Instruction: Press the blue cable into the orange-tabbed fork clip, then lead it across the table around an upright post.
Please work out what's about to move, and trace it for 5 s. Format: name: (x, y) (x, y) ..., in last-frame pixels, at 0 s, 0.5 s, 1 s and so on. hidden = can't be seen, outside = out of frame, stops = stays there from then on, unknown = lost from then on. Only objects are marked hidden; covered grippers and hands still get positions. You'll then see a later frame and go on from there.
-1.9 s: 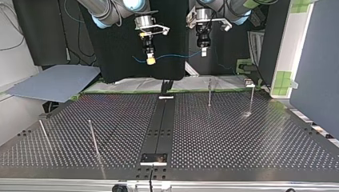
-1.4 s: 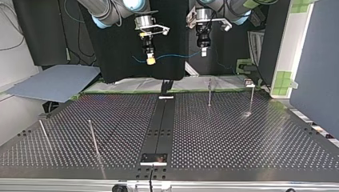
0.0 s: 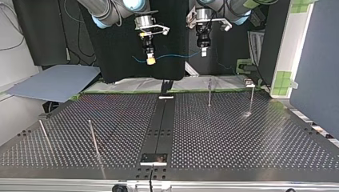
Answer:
blue cable: (186, 57) (186, 57) (186, 57) (186, 57) (186, 57) (187, 56) (189, 53) (189, 53) (189, 54) (188, 59) (190, 66)
robot's right gripper: (152, 61) (152, 61) (152, 61) (152, 61) (152, 61) (152, 60) (153, 55) (153, 55) (152, 55) (149, 68) (153, 72)

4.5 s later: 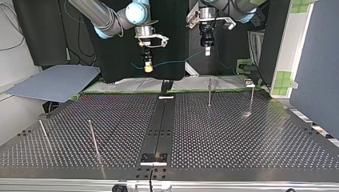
blue cable: (188, 59) (190, 66) (193, 67) (196, 68) (198, 71) (196, 75) (195, 78) (195, 81) (195, 84) stops
robot's left gripper: (208, 55) (208, 60) (210, 65) (216, 65) (222, 73) (219, 78) (220, 80) (221, 85) (221, 90) stops
robot's right gripper: (149, 68) (153, 72) (158, 72) (162, 75) (162, 73) (159, 77) (158, 78) (158, 79) (153, 82) (149, 85) (149, 85)

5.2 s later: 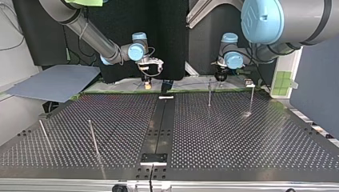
robot's left gripper: (220, 84) (219, 75) (217, 74) (212, 73) (212, 74) (212, 74) (211, 73) (200, 76) (189, 77) (191, 85) (191, 84)

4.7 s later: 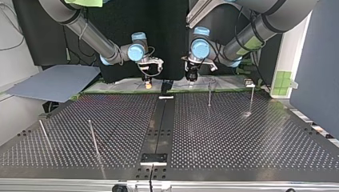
blue cable: (188, 85) (189, 84) (190, 85) (190, 85) (190, 86) (189, 86) (187, 90) (186, 90) (186, 89) (184, 89) (179, 92)
robot's left gripper: (190, 85) (192, 82) (195, 88) (198, 88) (197, 90) (195, 88) (193, 93) (191, 92) (193, 91) (189, 92) (184, 94)
robot's right gripper: (149, 85) (149, 85) (149, 84) (150, 84) (150, 84) (149, 84) (149, 84) (149, 84) (149, 83) (146, 87) (143, 96)

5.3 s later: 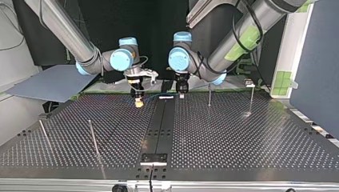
blue cable: (176, 95) (170, 104) (161, 117) (148, 128) (131, 135) (116, 141) (109, 142) (103, 144) (97, 142) (96, 139) (100, 137)
robot's left gripper: (182, 98) (182, 107) (182, 119) (177, 130) (168, 140) (151, 137) (139, 139) (129, 146) (123, 148) (125, 142) (130, 136)
robot's right gripper: (140, 102) (134, 113) (121, 128) (107, 133) (81, 138) (58, 139) (50, 139) (45, 137) (42, 135) (38, 134) (47, 130)

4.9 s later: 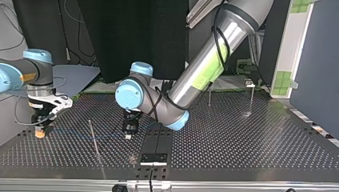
blue cable: (99, 137) (104, 136) (106, 135) (106, 134) (102, 134) (98, 133) (97, 133) (97, 132) (98, 132) (97, 130) (101, 129)
robot's left gripper: (128, 138) (133, 132) (134, 132) (135, 132) (125, 135) (109, 130) (104, 126) (97, 122) (99, 121) (102, 122) (109, 126)
robot's right gripper: (43, 131) (57, 122) (64, 117) (63, 116) (58, 117) (61, 115) (62, 114) stops

